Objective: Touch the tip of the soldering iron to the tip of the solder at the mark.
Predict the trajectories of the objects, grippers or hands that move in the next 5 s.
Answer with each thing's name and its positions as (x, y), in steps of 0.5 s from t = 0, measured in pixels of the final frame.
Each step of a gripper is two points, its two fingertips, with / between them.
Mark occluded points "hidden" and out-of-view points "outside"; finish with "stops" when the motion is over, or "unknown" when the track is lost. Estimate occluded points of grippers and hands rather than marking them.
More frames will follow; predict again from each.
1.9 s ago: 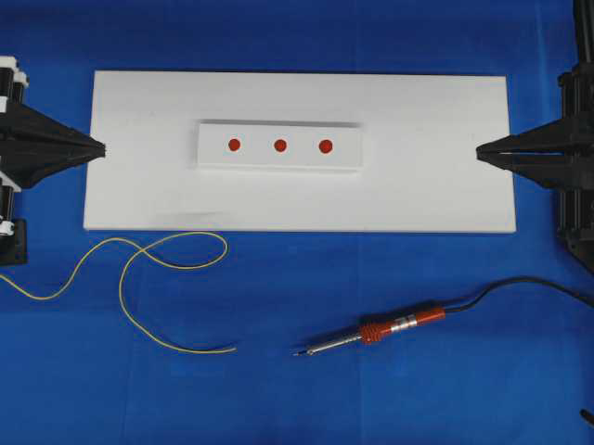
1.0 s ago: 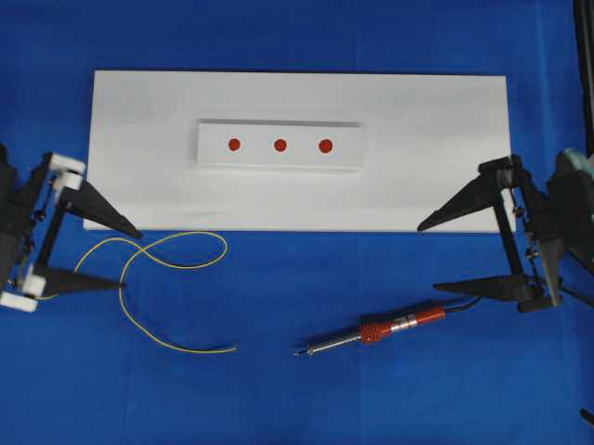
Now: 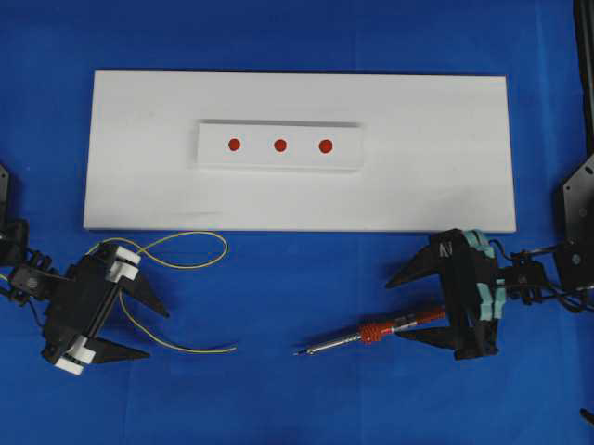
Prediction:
red-handled soldering iron: (376, 332) (374, 322) (377, 321) (386, 316) (382, 280) (366, 217) (365, 169) (367, 160) (363, 159) stops
yellow solder wire: (135, 281) (136, 279) (136, 278) (130, 282) (127, 275) (134, 242) (140, 217) (139, 213) (132, 212) stops
robot's left gripper: (164, 315)/(140, 360) (164, 326)/(152, 349) (166, 341)/(164, 345) (152, 342)/(150, 347) (140, 319)/(139, 325) (186, 240)/(186, 245) (205, 172)/(205, 177) (210, 170)/(210, 175) (182, 177)/(182, 182) (179, 178)/(179, 182) (184, 180)/(184, 185)
robot's right gripper: (401, 337)/(394, 282) (389, 336)/(385, 298) (389, 324)/(388, 317) (401, 328)/(400, 320) (397, 292)/(396, 284) (375, 216)/(376, 209) (374, 179)/(375, 171) (377, 170)/(379, 163) (372, 169)/(374, 162) stops

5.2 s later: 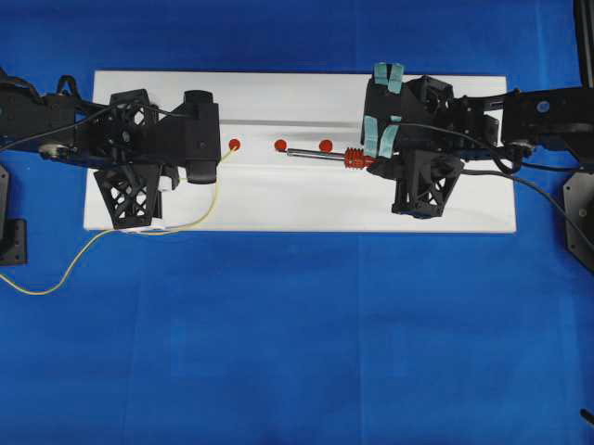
red-handled soldering iron: (359, 159) (336, 149) (316, 144) stops
robot's right gripper: (370, 168)/(372, 161) (346, 158)/(348, 151) (323, 151)/(325, 143) (321, 155)/(322, 148) stops

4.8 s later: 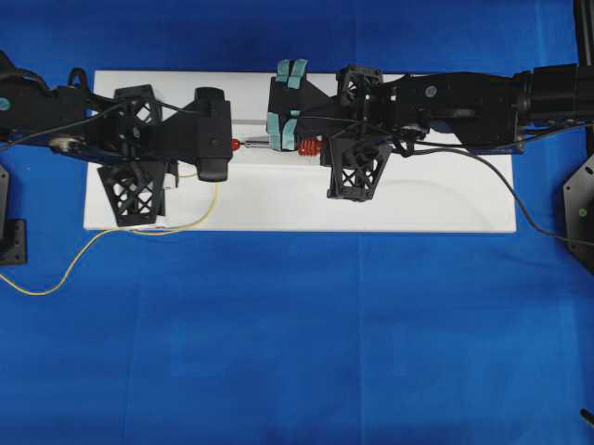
red-handled soldering iron: (312, 146) (312, 146) (329, 143) (369, 144) (369, 144) (369, 144) (368, 144) (362, 151) stops
yellow solder wire: (134, 211) (118, 213) (118, 213) (118, 213) (137, 212) (149, 209) stops
robot's left gripper: (180, 178)/(180, 183) (154, 180)/(153, 185) (152, 180)/(152, 185) (156, 180)/(156, 186) (216, 182)/(217, 188) (235, 179)/(236, 184) (232, 178)/(233, 183) (237, 177)/(237, 182) stops
robot's right gripper: (323, 155)/(324, 148) (322, 155)/(323, 148) (341, 150)/(343, 142) (382, 152)/(384, 145) (382, 152)/(384, 144) (383, 152)/(385, 145) (381, 153)/(383, 146) (374, 160)/(376, 153) stops

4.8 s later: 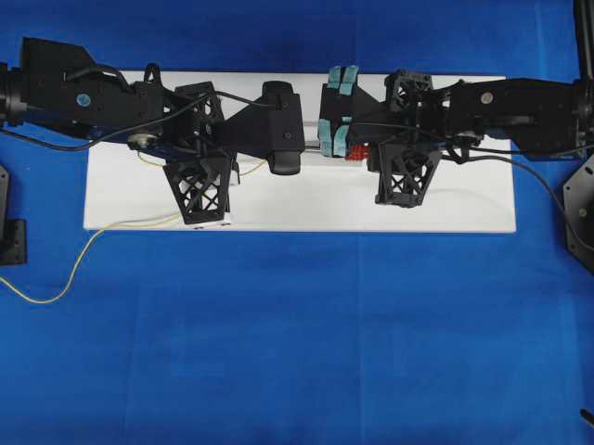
red-handled soldering iron: (358, 152) (358, 152) (358, 152) (358, 152) (359, 152) (360, 150) (405, 143) (417, 144) (417, 144) (417, 144) (412, 147)
yellow solder wire: (152, 208) (152, 208) (152, 208) (152, 208) (143, 206) (136, 204) (136, 204) (145, 204) (157, 204) (170, 204) (173, 204)
robot's left gripper: (238, 176)/(238, 181) (238, 177)/(238, 181) (238, 177)/(238, 181) (238, 177)/(238, 181) (223, 173)/(223, 178) (206, 168)/(207, 174) (206, 169)/(206, 174) (233, 168)/(234, 173) (281, 177)/(282, 182) stops
robot's right gripper: (370, 160)/(371, 153) (370, 160)/(372, 153) (371, 161)/(372, 154) (371, 161)/(372, 153) (371, 160)/(372, 153) (371, 158)/(373, 151) (420, 152)/(422, 144) (430, 152)/(432, 145) (430, 152)/(432, 145) (430, 153)/(432, 145) (426, 156)/(428, 148)

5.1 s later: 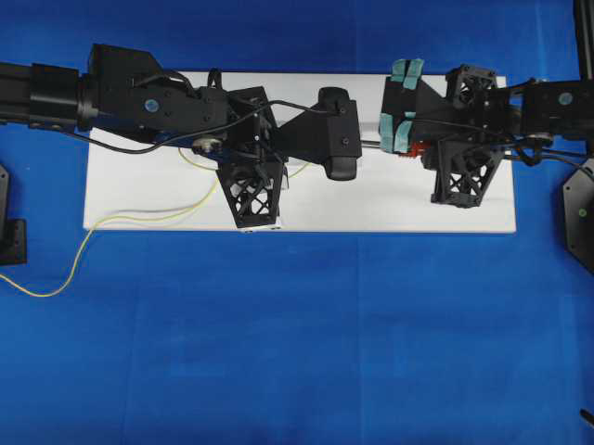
yellow solder wire: (173, 204) (174, 203) (174, 203) (174, 203) (174, 203) (174, 203) (174, 203) (174, 203) (169, 202) (158, 199) (148, 199)
robot's left gripper: (284, 180)/(284, 185) (286, 179)/(286, 183) (285, 178)/(285, 182) (285, 178)/(286, 182) (287, 178)/(288, 183) (285, 178)/(285, 183) (285, 178)/(285, 183) (285, 178)/(285, 183) (283, 176)/(284, 181) (248, 163)/(249, 169) (231, 165)/(231, 171)
robot's right gripper: (424, 157)/(426, 150) (418, 161)/(420, 153) (418, 161)/(420, 154) (417, 162)/(419, 154) (417, 162)/(419, 154) (417, 161)/(419, 154) (417, 161)/(419, 154) (417, 161)/(419, 154) (417, 161)/(419, 154) (415, 161)/(417, 154) (435, 149)/(437, 141)

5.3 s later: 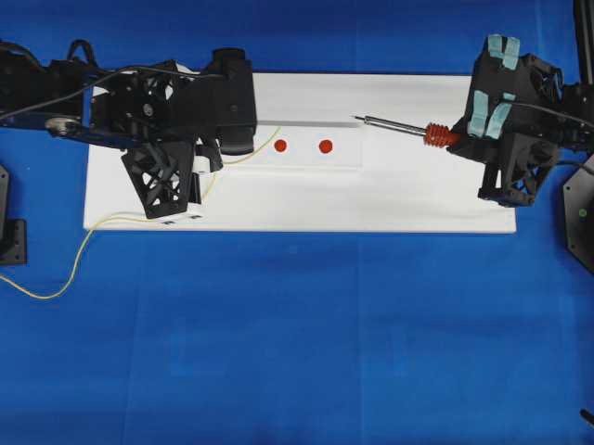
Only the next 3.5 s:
red-handled soldering iron: (441, 136) (422, 189) (394, 276) (375, 320) (371, 328) stops
yellow solder wire: (143, 198) (141, 226) (140, 266) (138, 276) stops
robot's left gripper: (226, 165)/(226, 170) (217, 232)/(217, 238) (180, 322)/(179, 327) (183, 335)/(181, 340) (185, 311)/(170, 365) (173, 254)/(158, 312) (145, 148)/(138, 211) (111, 141)/(109, 200)
robot's right gripper: (451, 148)/(453, 140) (433, 206)/(434, 197) (403, 295)/(402, 287) (385, 332)/(384, 324) (384, 354)/(379, 308) (392, 292)/(386, 229) (425, 186)/(429, 120) (446, 199)/(448, 140)

